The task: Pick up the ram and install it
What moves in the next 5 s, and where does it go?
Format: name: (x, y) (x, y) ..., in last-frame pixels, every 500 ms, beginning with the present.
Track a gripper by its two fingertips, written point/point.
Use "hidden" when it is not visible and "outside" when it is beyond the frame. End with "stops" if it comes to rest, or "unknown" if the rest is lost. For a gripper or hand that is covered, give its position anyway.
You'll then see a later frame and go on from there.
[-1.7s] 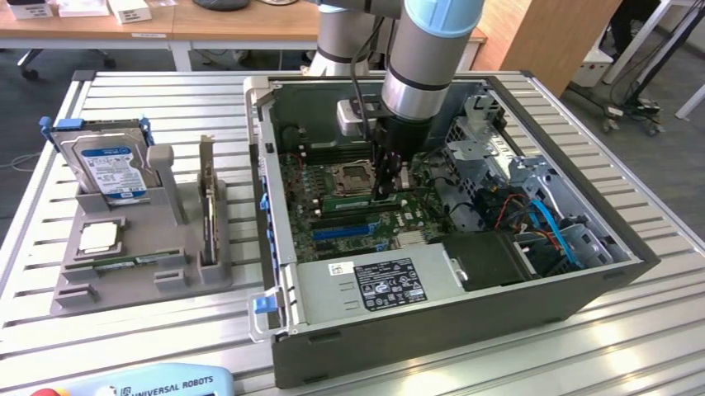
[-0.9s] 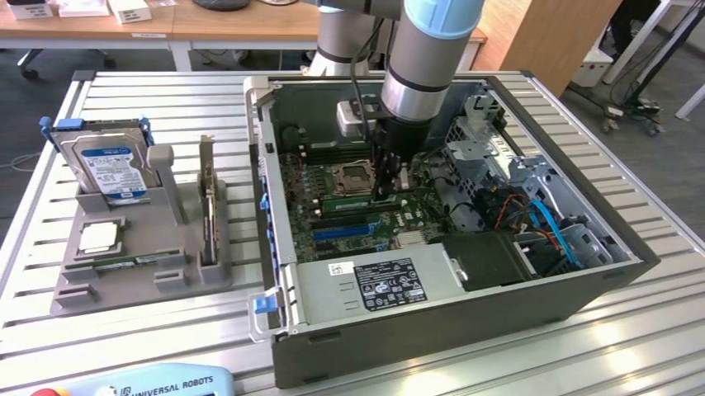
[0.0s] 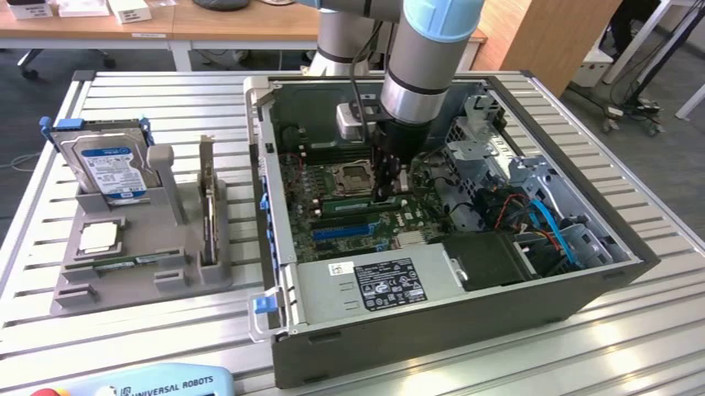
gripper: (378, 199)/(378, 200) (378, 199)/(378, 200) (378, 199)/(378, 200) (377, 196)/(379, 203) (377, 196)/(379, 203) (377, 194)/(380, 201) (378, 191)/(381, 198) (379, 187)/(382, 195) (380, 183)/(383, 191) (381, 180)/(384, 187) (383, 175)/(385, 182)

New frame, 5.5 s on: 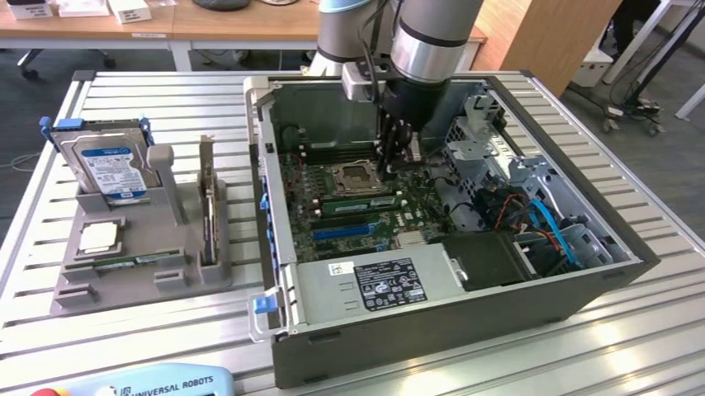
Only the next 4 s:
gripper: (383, 172)/(386, 180) (384, 171)/(387, 178) (384, 171)/(387, 178) (384, 171)/(387, 178) (385, 174)/(385, 175) (385, 174)/(385, 174) (386, 174)/(386, 174) (392, 174)/(392, 174) (398, 173)/(398, 173)

